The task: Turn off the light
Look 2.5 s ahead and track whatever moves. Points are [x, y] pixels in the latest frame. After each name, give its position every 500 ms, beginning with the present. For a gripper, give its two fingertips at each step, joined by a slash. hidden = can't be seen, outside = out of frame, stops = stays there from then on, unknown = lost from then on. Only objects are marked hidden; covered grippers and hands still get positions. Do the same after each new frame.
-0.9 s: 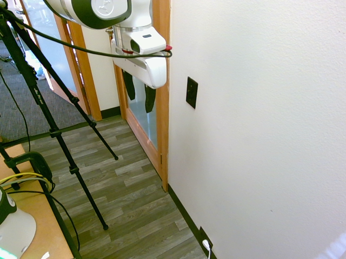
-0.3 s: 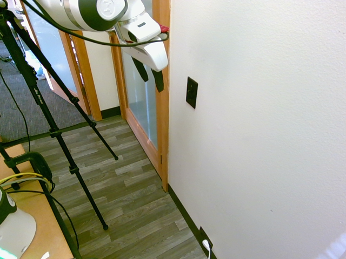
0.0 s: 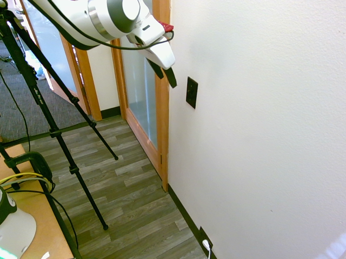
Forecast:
gripper: [176, 84]/[165, 77] [186, 85]/[174, 78] [192, 92]/[181, 84] [191, 89]/[186, 85] [190, 88]/[189, 86] [186, 93]/[186, 93]

